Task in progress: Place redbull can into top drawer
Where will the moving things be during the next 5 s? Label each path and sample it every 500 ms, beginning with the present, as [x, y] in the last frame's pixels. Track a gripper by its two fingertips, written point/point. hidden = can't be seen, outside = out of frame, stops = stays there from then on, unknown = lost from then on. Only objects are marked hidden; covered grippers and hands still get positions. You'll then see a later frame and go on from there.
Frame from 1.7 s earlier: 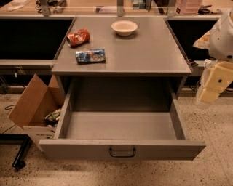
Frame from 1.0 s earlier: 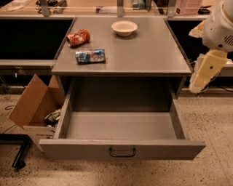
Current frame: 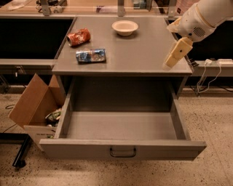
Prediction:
robot gripper: [166, 68]/[167, 28] [156, 67]/[158, 32] [142, 66]/[145, 32] [128, 65]/[132, 32] [118, 65]/[122, 34] [111, 67]/[117, 37] [107, 68]/[114, 40] [104, 68]/[111, 40] [101, 66]/[108, 40] [99, 62]/[102, 47] [97, 59]/[99, 49]

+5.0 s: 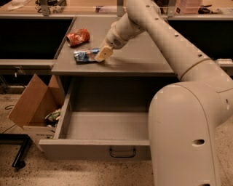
blue and silver Red Bull can: [88, 55] [94, 55] [105, 56] [118, 59] [126, 60] [140, 70] [145, 80] [143, 90] [140, 101] [136, 111] [134, 118]
robot gripper: [97, 59]/[99, 49] [103, 59]/[106, 48] [114, 61]/[117, 49] [126, 64]/[130, 52] [135, 66]/[138, 53] [149, 76]/[152, 63] [153, 85]/[155, 72] [152, 95]/[154, 82] [148, 106]/[150, 93] [144, 115]/[145, 102] [142, 121]/[142, 109]

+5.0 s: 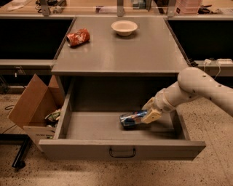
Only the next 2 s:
robot gripper: [142, 121]/[142, 109] [143, 122]/[143, 110] [144, 122]/[144, 110] [145, 123]/[147, 106] [148, 128]/[151, 96]

